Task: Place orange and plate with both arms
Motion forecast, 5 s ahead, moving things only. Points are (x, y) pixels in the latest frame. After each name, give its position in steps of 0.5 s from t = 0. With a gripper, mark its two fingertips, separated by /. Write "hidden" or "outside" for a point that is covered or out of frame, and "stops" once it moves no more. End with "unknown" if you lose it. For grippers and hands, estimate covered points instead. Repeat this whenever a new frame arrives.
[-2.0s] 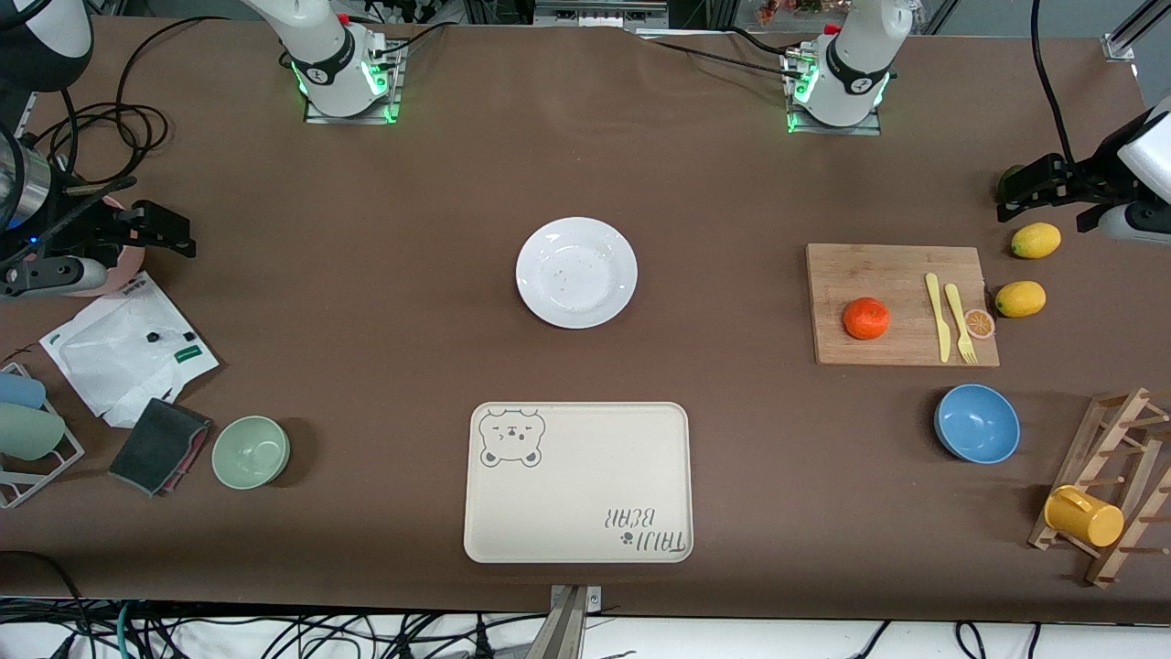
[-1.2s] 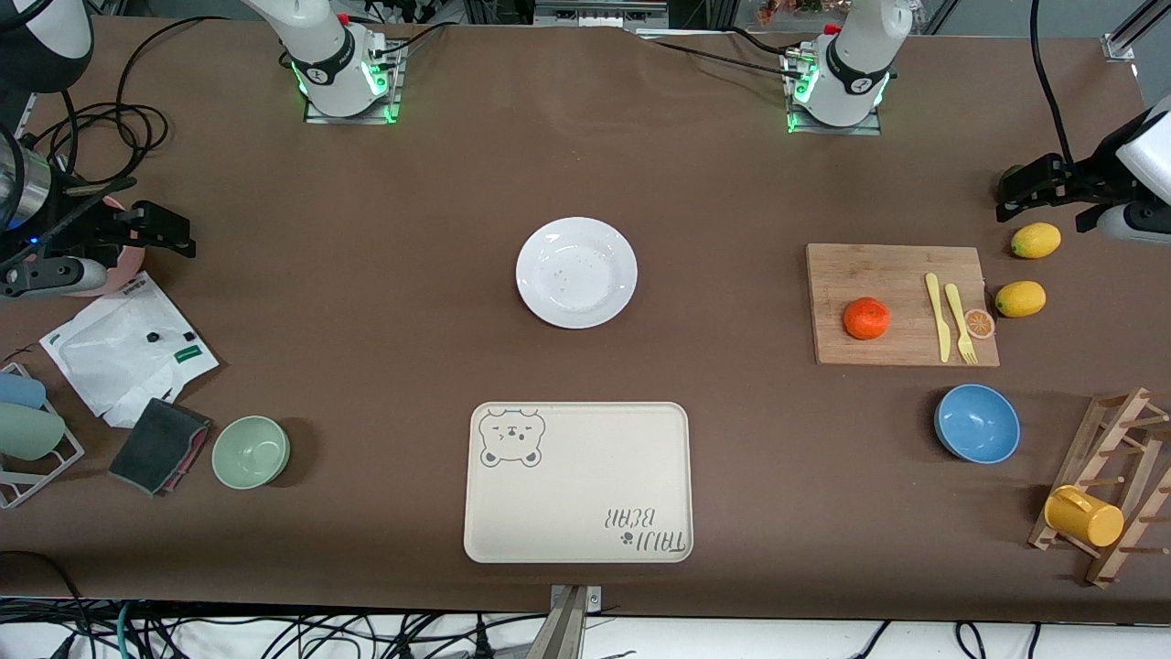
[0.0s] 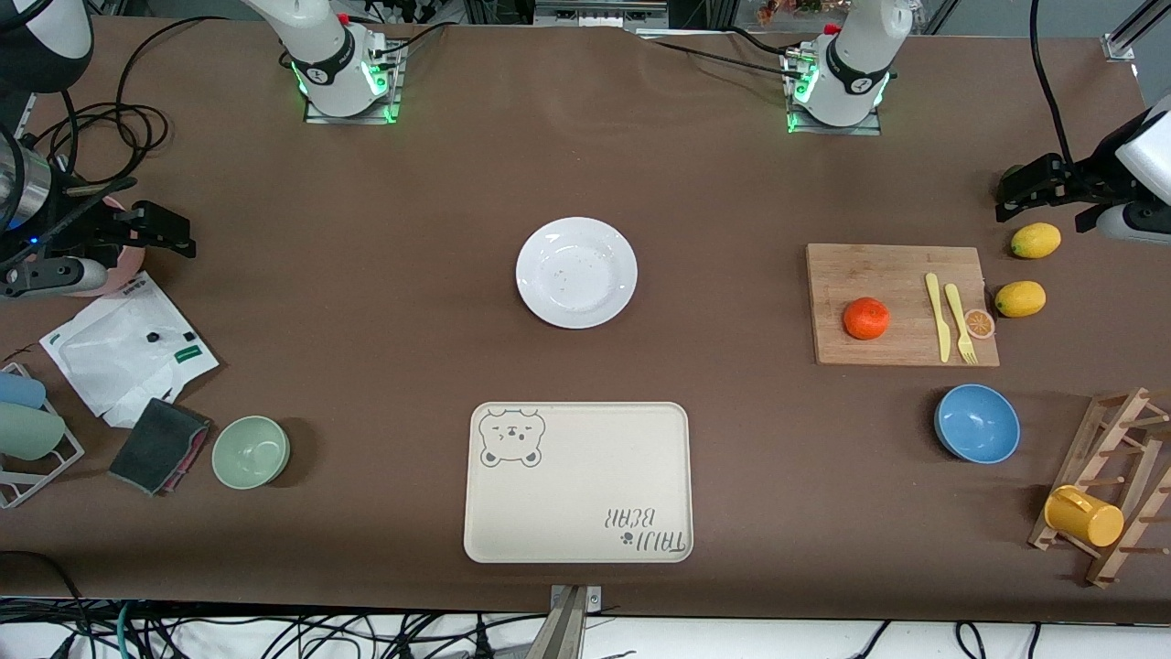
robot's left gripper: (1001, 214)/(1075, 223) (1003, 215)/(1077, 224) (1005, 215)/(1078, 224) (1005, 215)/(1079, 224) (1006, 215)/(1079, 224) (1003, 215)/(1077, 224) (984, 212)/(1053, 222) (930, 286)/(989, 294) (872, 318)/(924, 328) (857, 312)/(907, 323) (846, 315)/(893, 326)

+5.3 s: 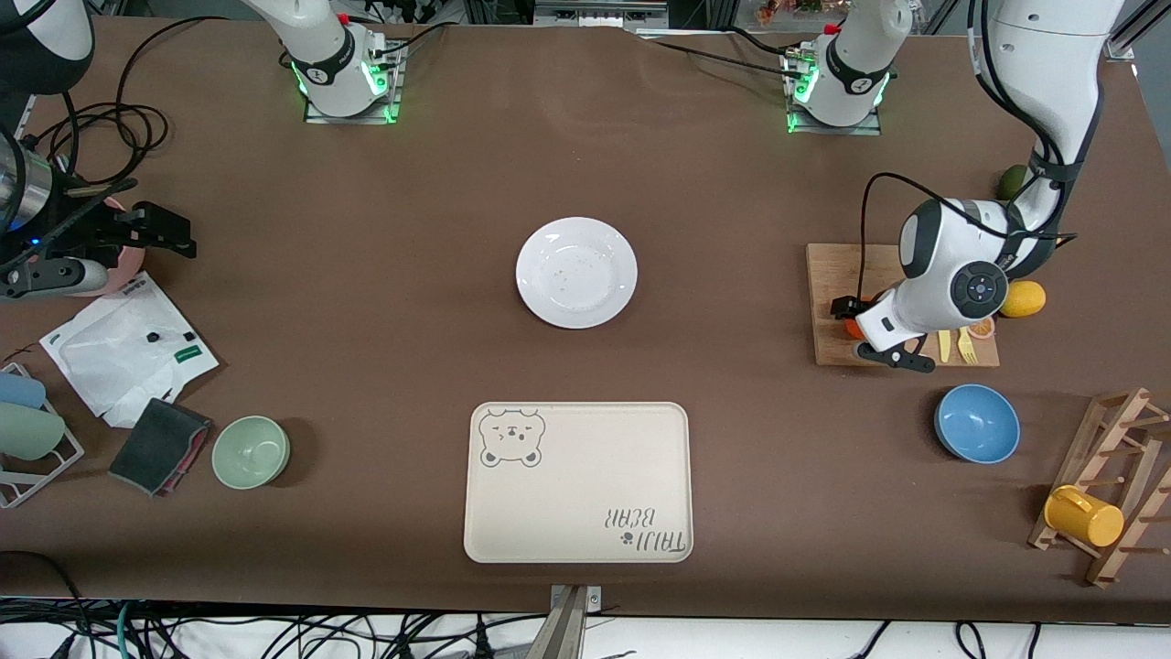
orange: (865, 318) (861, 319) (782, 301) (708, 282) hidden hidden hidden (574, 267) stops
robot's left gripper: (840, 314)/(886, 325) (845, 316)/(885, 327) (770, 304)/(811, 315) (642, 265)/(685, 261) (563, 259)/(601, 249) (556, 273)/(592, 262) (561, 293)/(605, 277) (642, 299)/(695, 286) (761, 306)/(820, 310) (889, 261)/(954, 278) (984, 245)/(1057, 257)
robot's right gripper: (120, 260)/(190, 251) (120, 260)/(191, 251) (120, 260)/(190, 251) (119, 260)/(190, 251) (119, 260)/(190, 251) (119, 260)/(189, 251) (117, 261)/(187, 253) (130, 268)/(198, 260) (192, 274)/(257, 259) (268, 293)/(326, 274) (393, 319)/(437, 304)

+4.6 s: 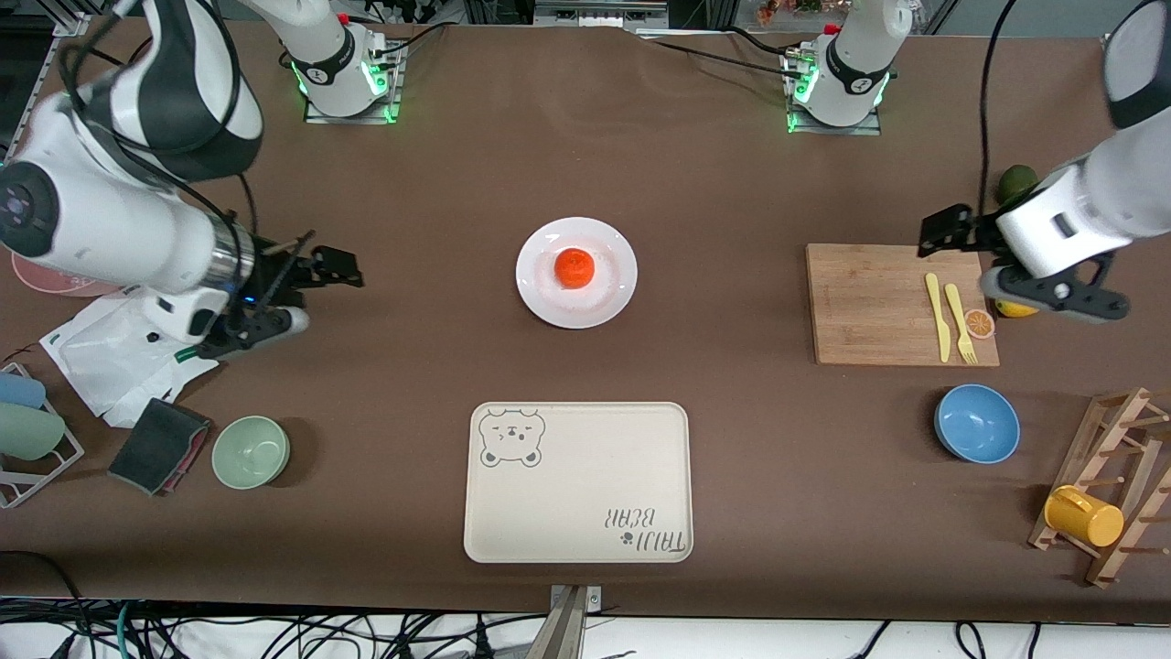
robot's left gripper: (920, 250)/(987, 268) (985, 245)/(1057, 255) (982, 237)/(1054, 248) stops
robot's right gripper: (299, 299)/(353, 280) (417, 321)/(459, 306) (478, 308)/(510, 295) (498, 284)/(524, 271) (512, 278)/(538, 265) (516, 277)/(540, 265) (525, 277)/(542, 267) (530, 275)/(539, 269) stops

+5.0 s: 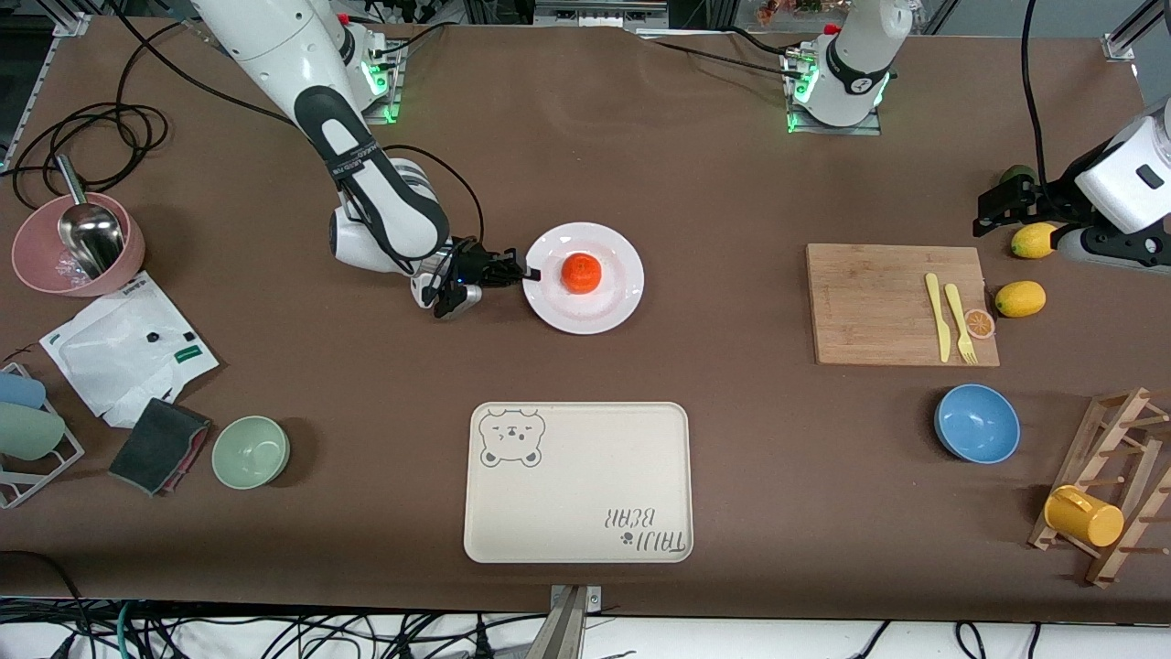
orange: (580, 273) (588, 325) (591, 405) (578, 463) (578, 478) (588, 480) stops
white plate: (584, 278) (589, 331) (593, 410) (578, 468) (579, 485) stops
robot's right gripper: (538, 276)/(539, 275) (542, 321)/(543, 321) (545, 392)/(546, 392) (531, 454)/(532, 454) (533, 462)/(534, 462) (534, 457)/(536, 457) (529, 454)/(536, 454) (512, 434)/(526, 429) (474, 430)/(494, 421) (384, 390)/(425, 366) (264, 332)/(312, 306)

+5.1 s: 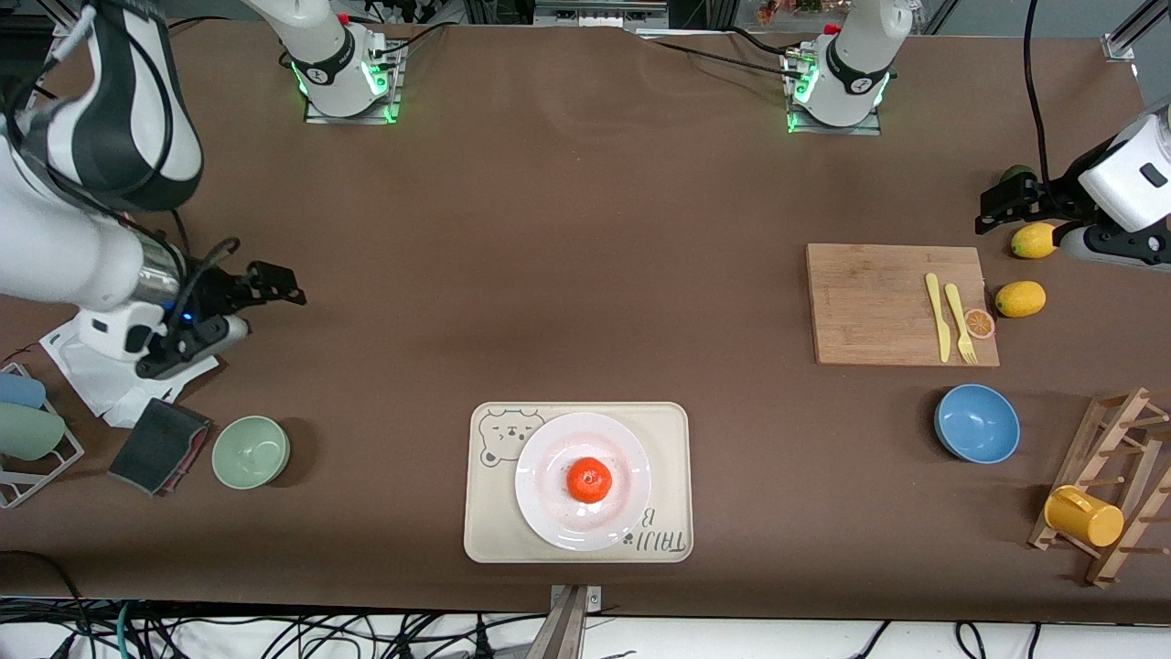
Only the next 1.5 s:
robot's right gripper: (248, 325)/(299, 298) (189, 257)/(252, 237) (155, 234)/(224, 215) (152, 233)/(222, 214)

